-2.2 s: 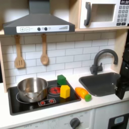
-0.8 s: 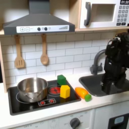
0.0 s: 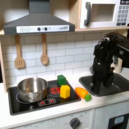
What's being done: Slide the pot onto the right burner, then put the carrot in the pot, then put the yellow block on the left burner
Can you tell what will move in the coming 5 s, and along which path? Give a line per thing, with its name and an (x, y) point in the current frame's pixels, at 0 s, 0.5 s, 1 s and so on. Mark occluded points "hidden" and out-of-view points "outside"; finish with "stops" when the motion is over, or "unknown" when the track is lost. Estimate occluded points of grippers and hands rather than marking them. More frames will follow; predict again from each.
gripper: (101, 87) (94, 87) (87, 87) (77, 87) (68, 88) (61, 87) (58, 86) (53, 82) (48, 80) (45, 79) (41, 82)

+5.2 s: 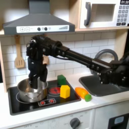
silver metal pot: (33, 90) (33, 90) (33, 90) (33, 90) (33, 90) (33, 90) (33, 90) (35, 90) (37, 90) (40, 89) (44, 88)
gripper: (39, 83) (36, 85) (36, 86) (36, 87) (33, 84) (33, 90) (36, 92) (36, 92) (40, 93) (45, 91) (49, 90)

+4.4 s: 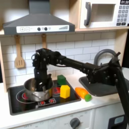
silver metal pot: (39, 89) (43, 88) (48, 87) stops
gripper: (44, 91) (49, 90) (53, 89) (53, 90) (53, 90) (53, 89) (54, 85) (53, 83) (53, 81) (57, 77) (62, 80)

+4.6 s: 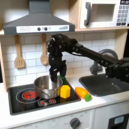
gripper: (58, 78) (64, 80) (72, 82) (78, 83) (83, 83) (83, 85) (83, 87) (84, 88) (83, 90) (83, 92) (83, 93)

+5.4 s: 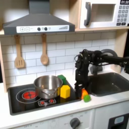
orange toy carrot: (83, 94) (83, 94) (83, 94) (83, 90) (83, 85) (81, 82) (80, 80) (73, 78) (66, 80) (61, 81) (58, 80)
gripper: (83, 94) (83, 95) (83, 95) (83, 91) (83, 85) (81, 83) (79, 80) (73, 79) (66, 80) (61, 81) (57, 82)

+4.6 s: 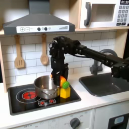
orange toy carrot: (60, 81) (57, 80) (55, 79) (53, 81) (51, 85) (50, 88) (49, 88) stops
gripper: (60, 81) (57, 82) (54, 79) (53, 80) (52, 83) (51, 83) (51, 84) (52, 81) (54, 77) (56, 72) (60, 76)

